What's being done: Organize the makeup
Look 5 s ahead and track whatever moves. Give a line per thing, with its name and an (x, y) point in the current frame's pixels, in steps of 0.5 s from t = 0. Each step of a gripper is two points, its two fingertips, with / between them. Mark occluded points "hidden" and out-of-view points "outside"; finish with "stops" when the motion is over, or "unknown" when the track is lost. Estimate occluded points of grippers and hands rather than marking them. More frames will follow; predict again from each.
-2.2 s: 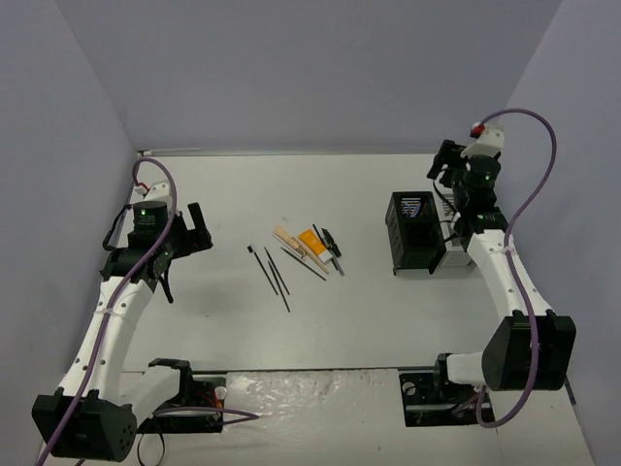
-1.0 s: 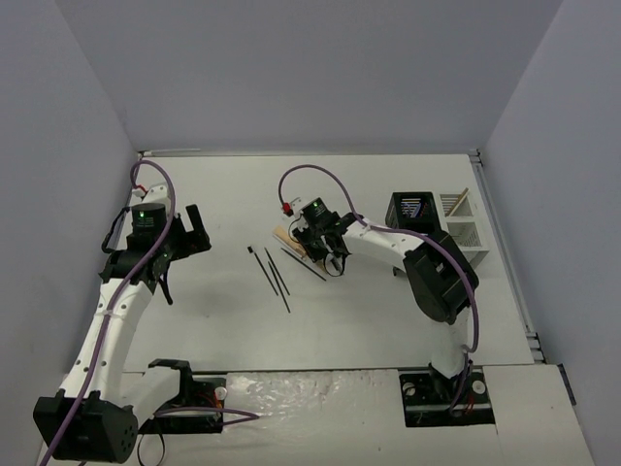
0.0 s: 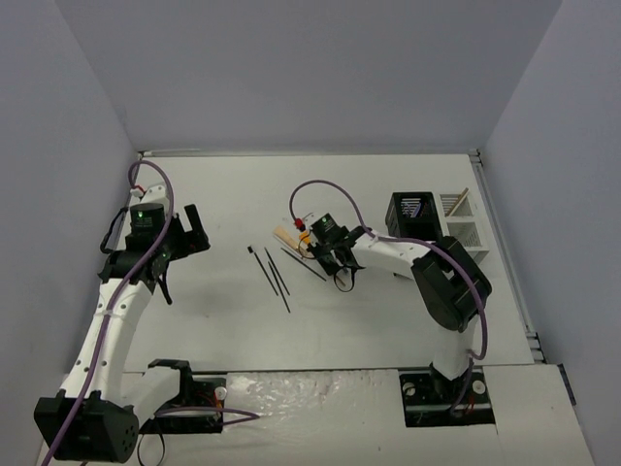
gold makeup pencil: (328, 268) hidden (343, 296) (343, 296) (350, 281) (381, 222) hidden hidden hidden (462, 203) (462, 203)
robot's left gripper: (171, 246)/(205, 236) (171, 246)/(205, 236) (171, 246)/(206, 236) (171, 246)/(206, 236) (171, 246)/(206, 236) (171, 246)/(206, 236) (171, 246)/(205, 236) (169, 247)/(205, 235) (168, 247)/(204, 235) (157, 210)/(195, 198) (160, 221)/(198, 212)
robot's right gripper: (328, 268)/(330, 267) (342, 288)/(344, 287) (342, 298)/(350, 294) (336, 290)/(341, 287) (336, 288)/(338, 287) (389, 196)/(391, 196) (473, 166)/(476, 167) (472, 174)/(475, 175) (446, 177)/(470, 185) (343, 219)/(363, 214) (344, 263)/(355, 260)

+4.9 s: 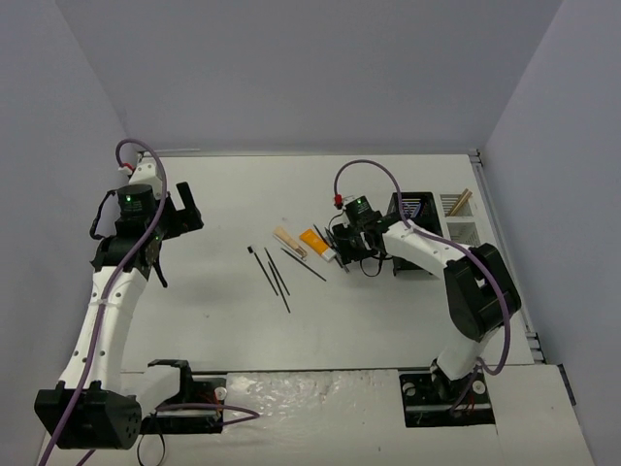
grey makeup pencil: (334, 251) (334, 251) (334, 251) hidden hidden hidden (343, 280) hidden hidden hidden hidden
black mascara tube: (335, 242) (335, 242) (335, 242) (365, 231) (379, 226) stops
robot's right gripper: (343, 260)/(356, 256) (345, 272)/(353, 269) (347, 271)/(350, 270) (346, 282)/(348, 280) (355, 301)/(359, 300) (340, 291)/(356, 286) (340, 281)/(347, 278) (355, 254)/(358, 253) (456, 168)/(460, 169) (472, 171)/(475, 173) (450, 179)/(471, 187)

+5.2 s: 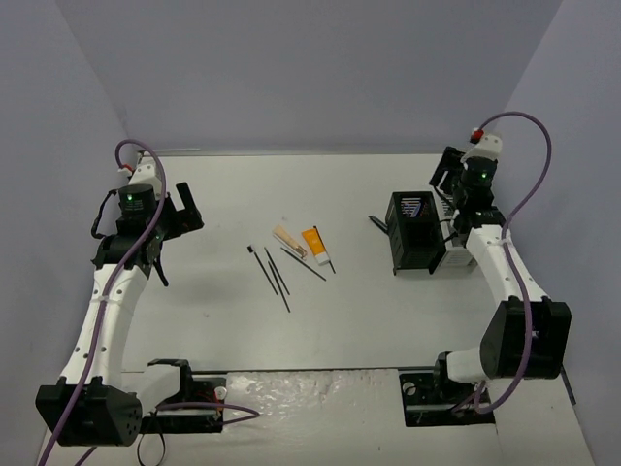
robot's right gripper: (436, 167)/(460, 172) (296, 228)/(305, 219) (277, 248)/(283, 241) (275, 247)/(281, 241) (278, 245)/(283, 239) (281, 241)/(287, 236) (283, 238)/(289, 233) (286, 236)/(290, 232) (282, 238)/(285, 235) (279, 231)/(280, 229) (315, 166)/(317, 165)

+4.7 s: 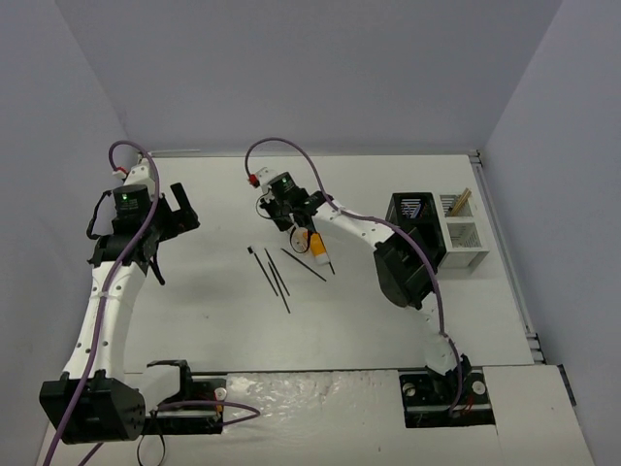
slim beige concealer stick: (289, 229) hidden hidden hidden hidden (451, 203) stops
robot's right gripper: (278, 220)/(280, 219) (417, 136)/(420, 136) (476, 163)/(479, 164) (466, 175)/(468, 176) (453, 182)/(469, 188) (362, 177)/(385, 170) (357, 218)/(370, 210) (364, 218)/(375, 210) (368, 218)/(376, 213) (363, 218)/(364, 217) (331, 196)/(332, 195)

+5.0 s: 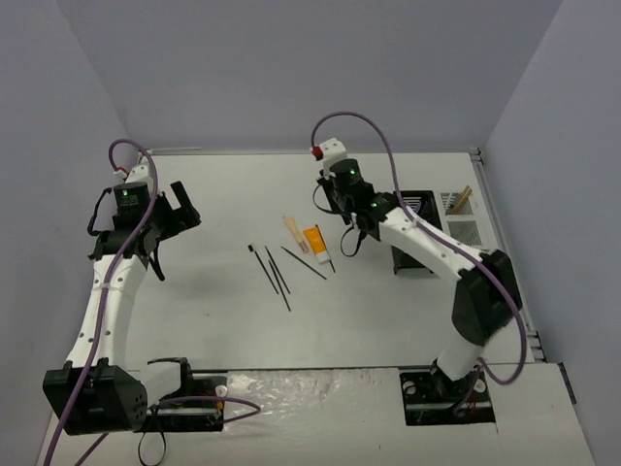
beige foundation tube: (296, 235) (296, 235) (296, 235) (296, 235) (296, 235) (296, 235) (296, 235) (296, 235) (296, 234) (311, 226) (331, 217)
robot's right gripper: (335, 191)/(337, 190) (455, 190)/(457, 190) (483, 200)/(484, 201) (469, 204)/(471, 205) (455, 208)/(460, 210) (405, 188)/(422, 188) (297, 209)/(315, 200) (287, 232)/(303, 223) (290, 235)/(298, 230) (293, 229)/(295, 227) (401, 180)/(405, 180)

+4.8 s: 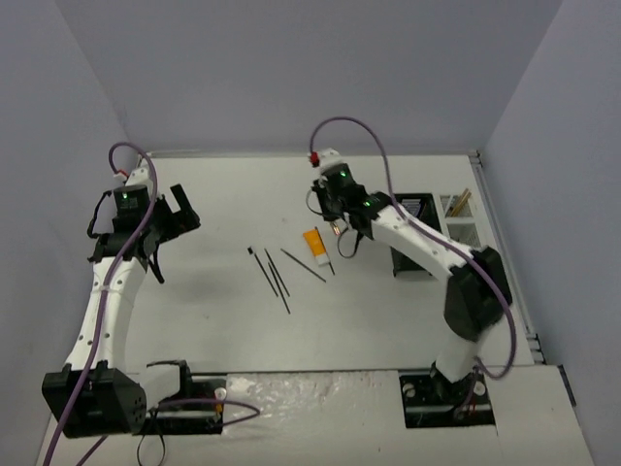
beige foundation tube: (331, 217) hidden hidden hidden hidden hidden (453, 233) stops
robot's right gripper: (326, 205)/(330, 204) (457, 202)/(461, 204) (470, 199)/(474, 200) (466, 202)/(470, 204) (460, 208)/(467, 210) (446, 205)/(463, 210) (343, 197)/(365, 192) (305, 241)/(326, 231) (303, 247)/(322, 237) (301, 248)/(316, 240) (305, 246)/(315, 240)

